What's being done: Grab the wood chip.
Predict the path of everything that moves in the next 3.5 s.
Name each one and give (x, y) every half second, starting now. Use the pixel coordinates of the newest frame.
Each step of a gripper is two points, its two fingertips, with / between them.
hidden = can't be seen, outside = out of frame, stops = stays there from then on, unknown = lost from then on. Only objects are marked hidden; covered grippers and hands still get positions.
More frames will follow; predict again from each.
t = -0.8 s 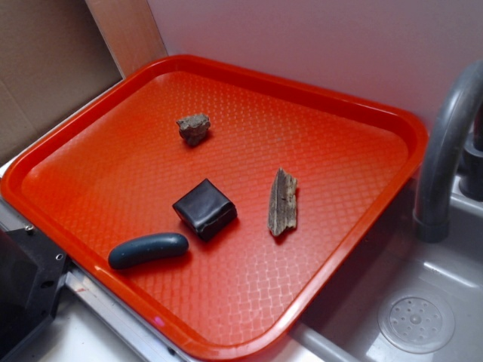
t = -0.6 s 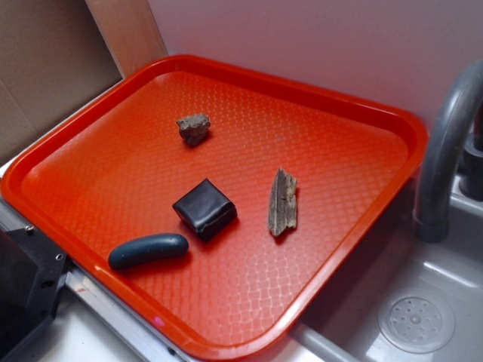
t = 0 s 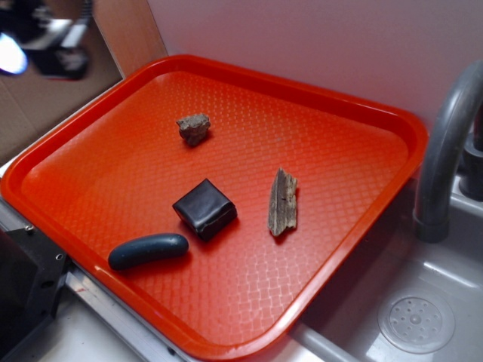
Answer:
wood chip: (283, 204) (283, 204) (283, 204) (283, 204) (283, 204) (282, 204) (277, 205) (208, 124)
black box: (205, 210) (205, 210) (205, 210) (205, 210) (213, 203) (205, 228) (203, 233) (203, 233)
robot's right gripper: (41, 70)/(92, 70) (166, 128)/(218, 117) (169, 128)/(221, 118) (233, 169)/(290, 168) (261, 191)/(319, 196) (272, 204)/(328, 216) (294, 206)/(325, 212) (226, 123)/(250, 128)

